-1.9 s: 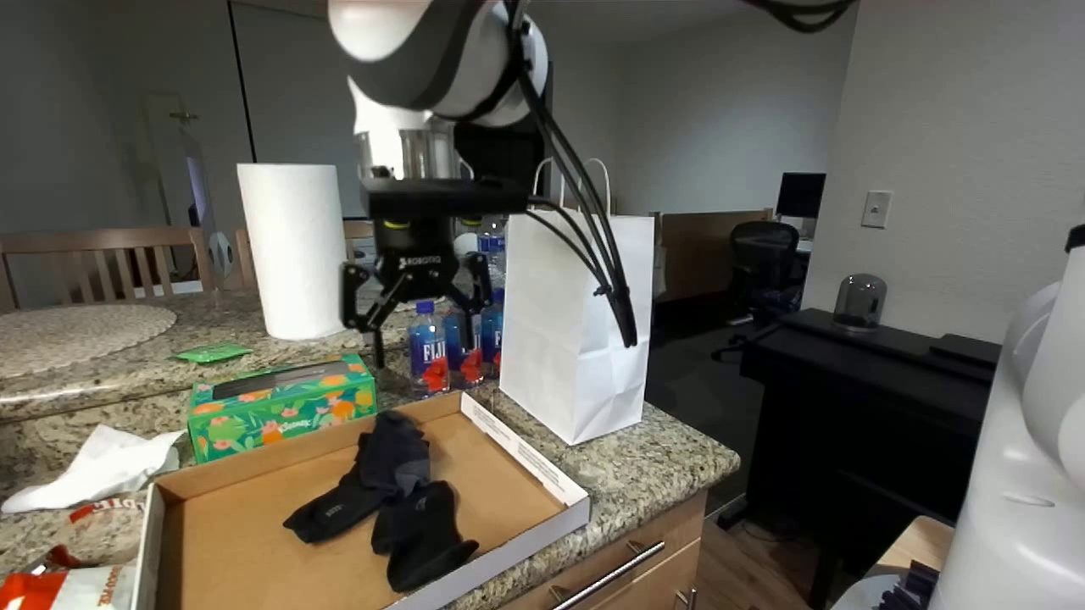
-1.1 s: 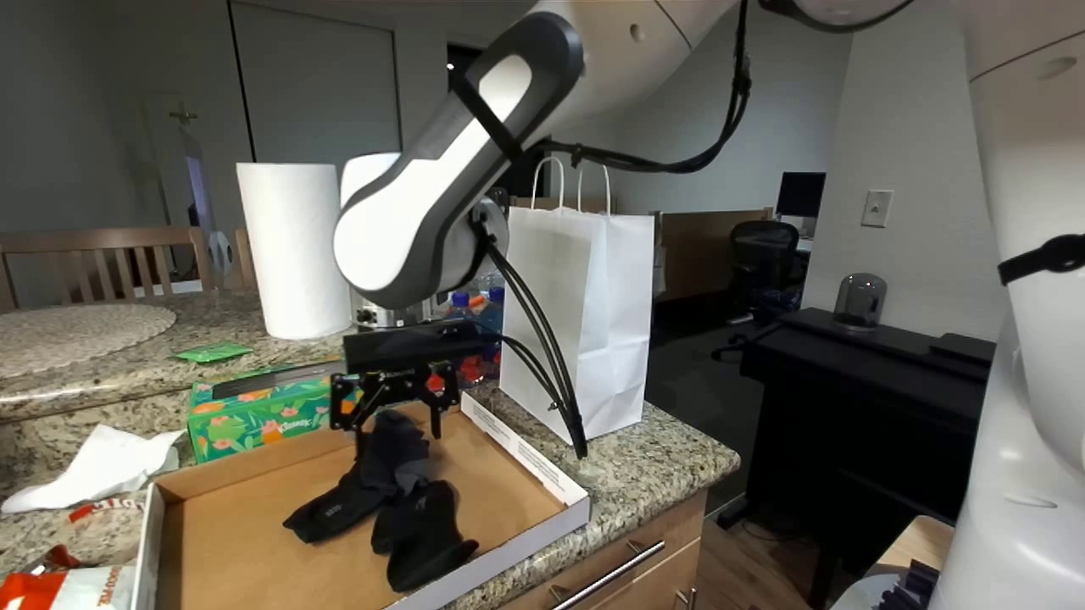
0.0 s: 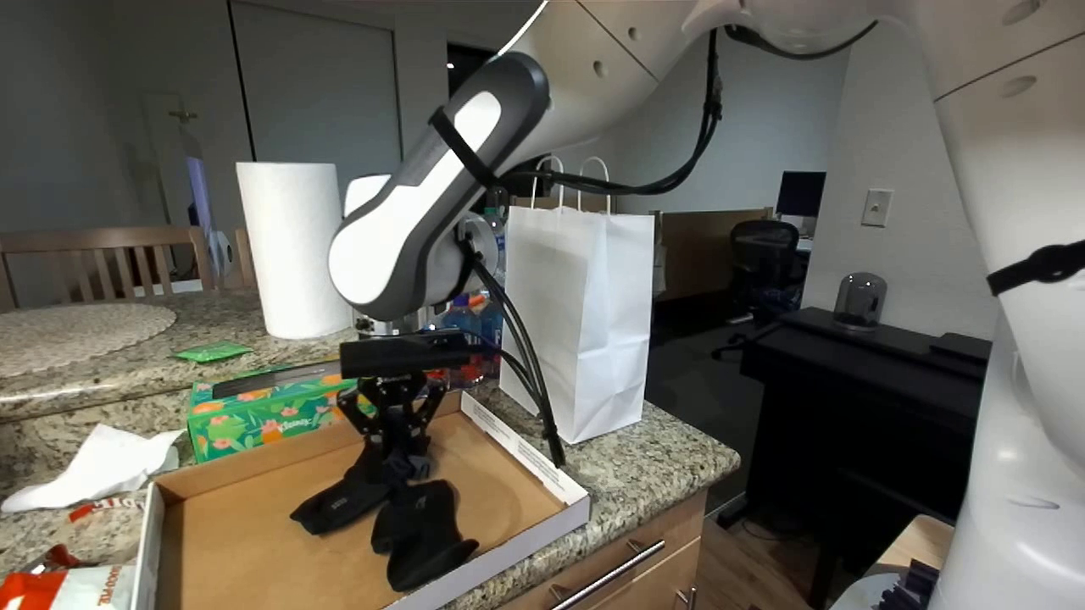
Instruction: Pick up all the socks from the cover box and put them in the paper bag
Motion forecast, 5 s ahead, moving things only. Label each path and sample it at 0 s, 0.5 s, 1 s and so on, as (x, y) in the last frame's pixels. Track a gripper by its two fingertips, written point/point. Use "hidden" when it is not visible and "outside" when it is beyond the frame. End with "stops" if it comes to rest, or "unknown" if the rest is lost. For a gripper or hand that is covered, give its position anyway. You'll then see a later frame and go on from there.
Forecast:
dark gray sock: (402, 454) (403, 453) (396, 400) (411, 276) (475, 125) (573, 119) (595, 165) hidden hidden hidden hidden
gripper: (407, 452)/(386, 456) (399, 454)/(393, 455) (394, 410)/(388, 410) (420, 274)/(413, 273) (484, 106)/(478, 103) (582, 112)/(578, 110) (603, 160)/(598, 159) (585, 172)/(581, 170) (591, 179)/(568, 171) (595, 168)/(544, 148) (512, 201)/(431, 181)

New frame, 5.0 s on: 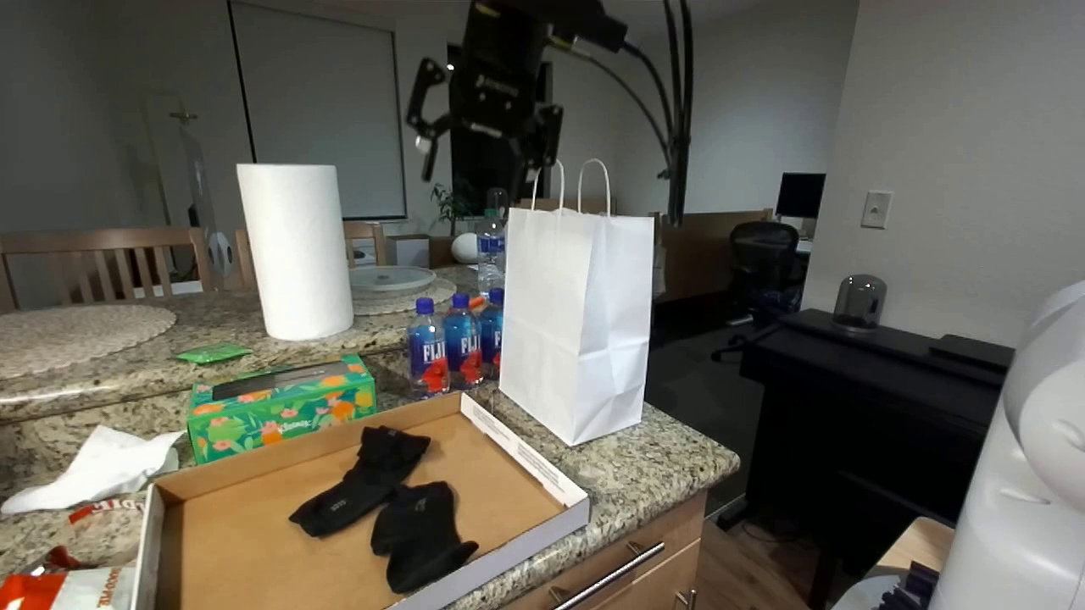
black sock: (420, 535) (420, 535) (420, 535) (420, 535) (417, 537) (406, 545) (392, 474) (381, 390) (432, 194) (514, 52) (581, 100)
gripper: (512, 201)/(431, 181) (431, 373)/(342, 380) (424, 463)/(342, 475) (433, 502)/(354, 516) (443, 516)/(375, 528) (412, 520)/(380, 526) (398, 497)/(390, 498) (391, 350)/(383, 350) (434, 150)/(426, 147) (535, 8)/(528, 4) (621, 45)/(616, 42)

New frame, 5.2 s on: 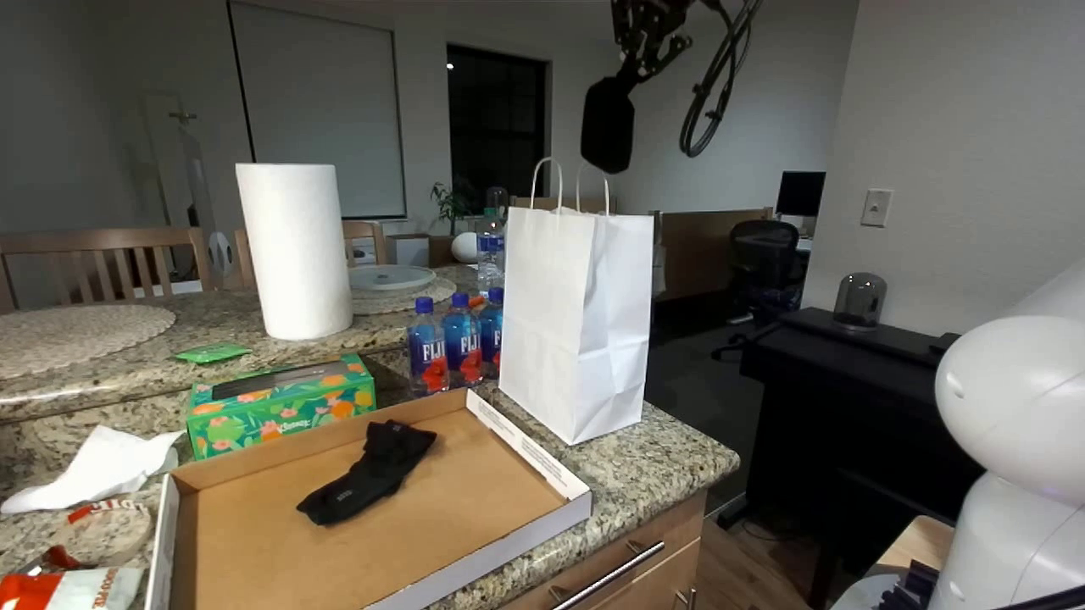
black sock: (607, 124) (591, 158) (585, 175) hidden hidden hidden hidden hidden hidden hidden hidden
gripper: (627, 86)/(622, 82) (599, 116)/(595, 113) (590, 136)/(586, 134) (587, 150)/(562, 138) (552, 130)/(504, 102) (487, 170)/(423, 140) (420, 322)/(337, 312) (442, 439)/(366, 458) (427, 444)/(355, 457) (428, 445)/(362, 455) (436, 456)/(381, 464)

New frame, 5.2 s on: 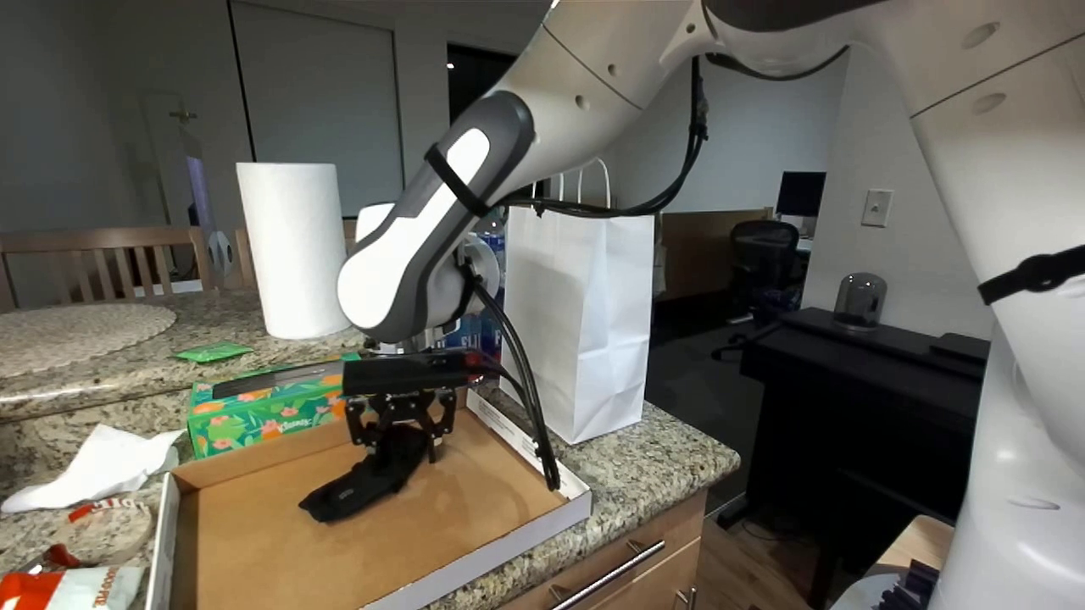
black sock: (370, 473) (374, 471) (379, 458) (387, 375) (396, 292) (449, 135) (552, 61) (586, 87) (593, 125) (587, 161) (582, 193)
gripper: (430, 460)/(383, 467) (411, 460)/(396, 462) (403, 458)/(397, 458) (385, 404)/(379, 404) (385, 289)/(378, 288) (451, 116)/(444, 115) (550, 45)/(544, 42) (592, 82)/(587, 80) (582, 111)/(577, 109) (572, 136)/(568, 134) (587, 148)/(561, 141)

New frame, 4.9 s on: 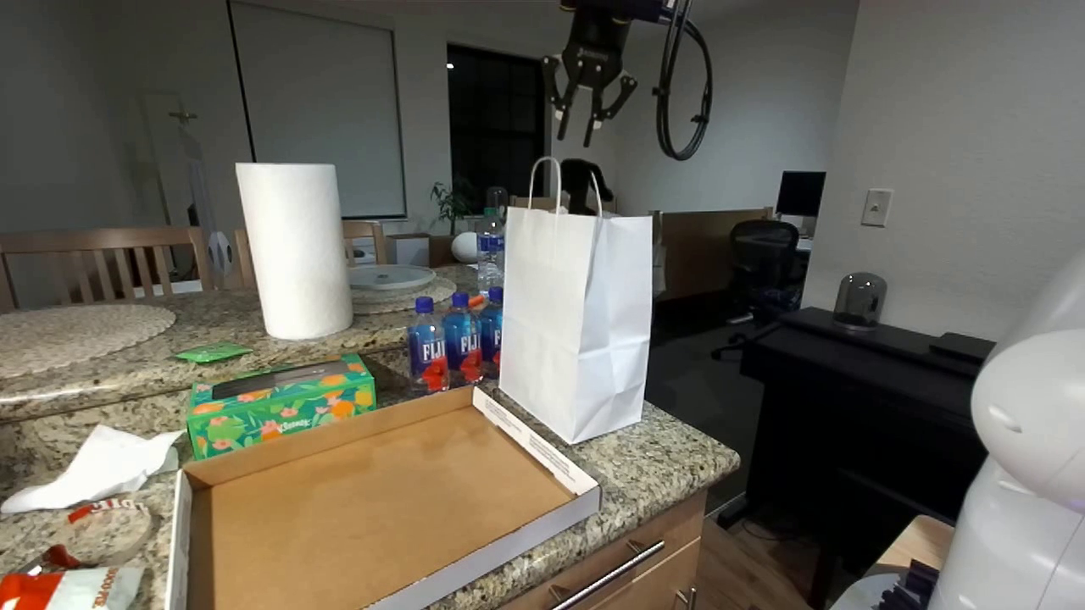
gripper: (585, 147)/(562, 141) (599, 148)/(550, 136) (611, 155)/(554, 144) (619, 175)/(564, 166) (607, 189)/(553, 179) (590, 188)/(540, 174) (587, 188)/(542, 171) (582, 203)/(546, 190) (565, 203)/(550, 198) (555, 192)/(552, 191) (553, 140)/(549, 138)

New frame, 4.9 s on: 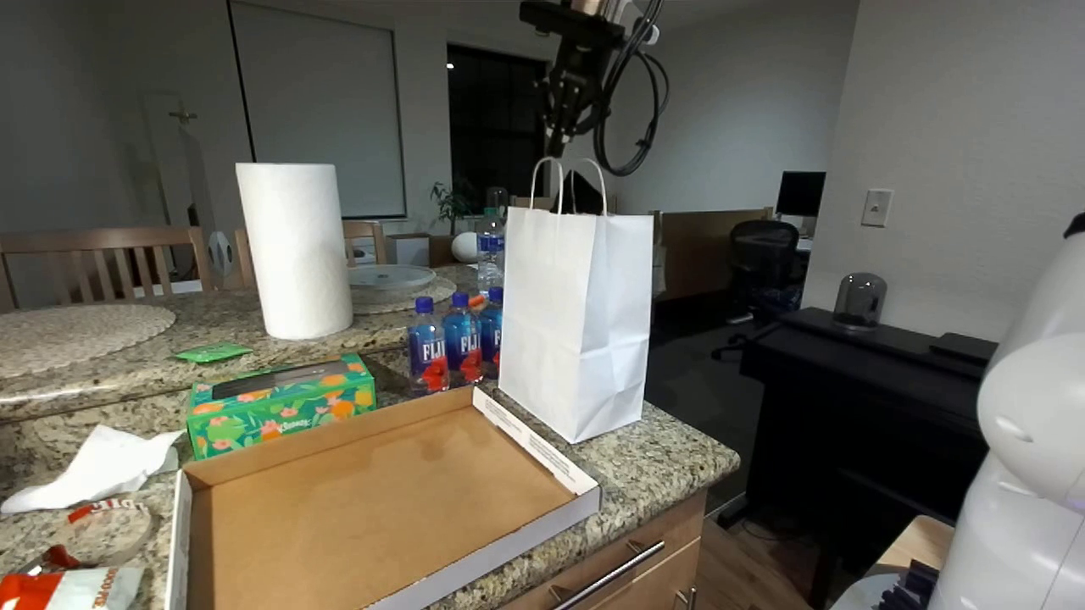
gripper: (555, 157)/(551, 156) (544, 121)/(541, 120) (567, 156)/(542, 146) (595, 178)/(550, 164) (595, 201)/(549, 190) (584, 219)/(547, 212) (575, 220)/(561, 218) (568, 213)/(564, 213) (571, 199)/(563, 197) (568, 197)/(565, 196) (572, 195)/(550, 190)

